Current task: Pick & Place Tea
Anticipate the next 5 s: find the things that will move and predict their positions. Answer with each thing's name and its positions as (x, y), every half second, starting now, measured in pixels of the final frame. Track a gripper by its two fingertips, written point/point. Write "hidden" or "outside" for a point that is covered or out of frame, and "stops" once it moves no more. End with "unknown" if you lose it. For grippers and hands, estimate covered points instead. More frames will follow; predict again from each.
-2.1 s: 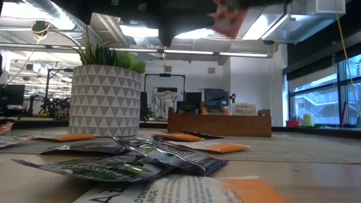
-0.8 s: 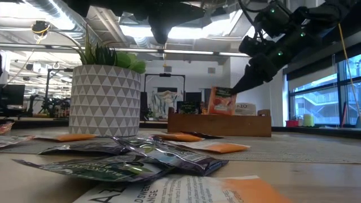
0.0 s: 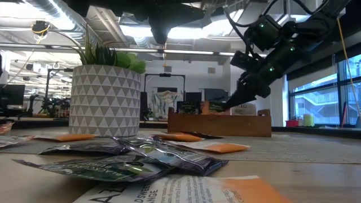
robot's left gripper: (206, 13)/outside (206, 13)/outside (208, 48)/(206, 34) (206, 82)/(208, 76) (204, 86)/(206, 80) (180, 120)/(184, 115) (179, 146)/(185, 141) (179, 141)/(185, 135) (181, 141)/(190, 132) (181, 142)/(197, 124) (179, 143)/(196, 124)
robot's right gripper: (224, 107)/(224, 107) (223, 100)/(224, 99) (233, 81)/(228, 85) (242, 103)/(231, 106) (234, 140)/(222, 139) (253, 161)/(238, 158) (257, 166)/(241, 162) (260, 168)/(243, 163) (264, 171)/(245, 164) stops

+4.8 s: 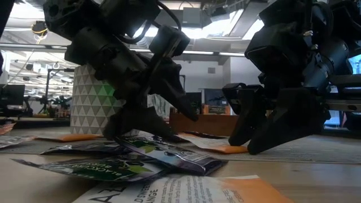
white and orange Tazo tea packet: (213, 144) (213, 142) (213, 141) (213, 140) (220, 132) (238, 110) (257, 89) (271, 73) (266, 76) (262, 74) (254, 75)
purple blackcurrant tea packet: (172, 156) (179, 150) (183, 145) (184, 147) (183, 152) (183, 154) (183, 157) stops
robot's left gripper: (180, 143)/(196, 124) (182, 144)/(198, 125) (189, 140)/(197, 130) (181, 148)/(184, 145) (191, 127)/(191, 127) (215, 90)/(215, 90) (238, 59)/(238, 59) (240, 56)/(240, 56) (240, 58)/(240, 57) (238, 67)/(241, 59) (225, 12)/(226, 1)
robot's right gripper: (263, 172)/(245, 164) (261, 171)/(244, 163) (260, 170)/(243, 163) (260, 170)/(243, 163) (253, 154)/(237, 149) (258, 34)/(243, 42) (264, 37)/(249, 48) (273, 45)/(260, 58) (261, 53)/(261, 54) (258, 53)/(257, 54) (258, 49)/(258, 49)

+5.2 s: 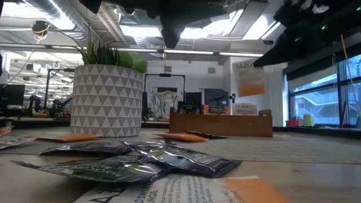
white and orange Tazo tea packet: (249, 77) (246, 100) (244, 112) (245, 117) stops
robot's left gripper: (225, 9)/outside (224, 6)/outside (224, 6)/outside (224, 6)/outside (217, 20)/(217, 9) (193, 85)/(196, 80) (179, 100)/(181, 97) (168, 108)/(170, 106) (173, 104)/(174, 101) (172, 105)/(172, 104) (172, 104)/(173, 104)
robot's right gripper: (255, 64)/(255, 64) (248, 89)/(248, 89) (243, 100)/(243, 100) (247, 100)/(248, 97) (241, 96)/(240, 97) (237, 61)/(230, 64) (208, 97)/(204, 97) (193, 105)/(189, 102) (190, 104)/(183, 101) (185, 118)/(178, 112) (185, 146)/(180, 138)

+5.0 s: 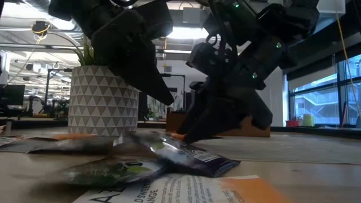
white and orange Tazo tea packet: (178, 136) (180, 136) (182, 136) (195, 119) (229, 61) (250, 21) (256, 11) (255, 10) (253, 8) (252, 3) (256, 4)
robot's left gripper: (172, 104)/(173, 104) (173, 104)/(173, 103) (173, 104)/(173, 103) (181, 96)/(185, 92) (212, 59)/(217, 49) (233, 9)/outside (234, 6)/outside (232, 10)/outside (231, 12)/outside (231, 12)/(234, 3) (233, 7)/(233, 7)
robot's right gripper: (186, 145)/(180, 137) (187, 152)/(185, 148) (186, 141)/(185, 139) (207, 104)/(206, 103) (239, 60)/(238, 60) (268, 7)/(266, 8) (273, 3)/(270, 4) (269, 7)/(267, 7) (267, 0)/(265, 1) outside outside

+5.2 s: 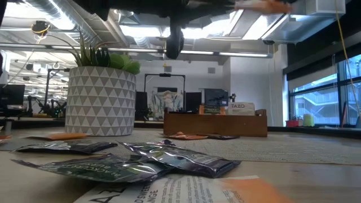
white and orange Tazo tea packet: (258, 5) (252, 19) (248, 29) (247, 34) (248, 44) (250, 56) (248, 80) (246, 95) (244, 104) (244, 113) (245, 116)
robot's left gripper: (236, 4)/(236, 4) (234, 9)/(234, 9) (232, 12)/(232, 12) (230, 20)/(230, 19) (229, 22)/(229, 21) outside outside outside stops
robot's right gripper: outside/(274, 0) (269, 6)/(258, 24) outside/(242, 19) (242, 9)/(240, 15) (243, 17)/(243, 17) (255, 29)/(255, 29) (251, 66)/(251, 66) (251, 78)/(251, 78) (248, 89)/(248, 89) (248, 100)/(248, 99) (248, 100)/(248, 99)

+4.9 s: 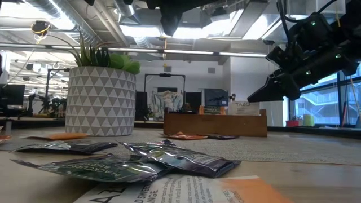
robot's left gripper: outside outside outside outside outside (215, 62)/(216, 60) (221, 101)/(222, 100) (217, 124)/(219, 124) (216, 125)/(218, 125) (217, 127)/(218, 127) (210, 129)/(212, 130)
robot's right gripper: (248, 100)/(248, 99) (248, 100)/(248, 99) (248, 100)/(248, 99) (248, 100)/(248, 99) (248, 100)/(248, 99) (248, 101)/(248, 99) (248, 100)/(248, 99) (248, 101)/(249, 100) (247, 99)/(248, 100) (234, 69)/(235, 70) (250, 65)/(251, 68)

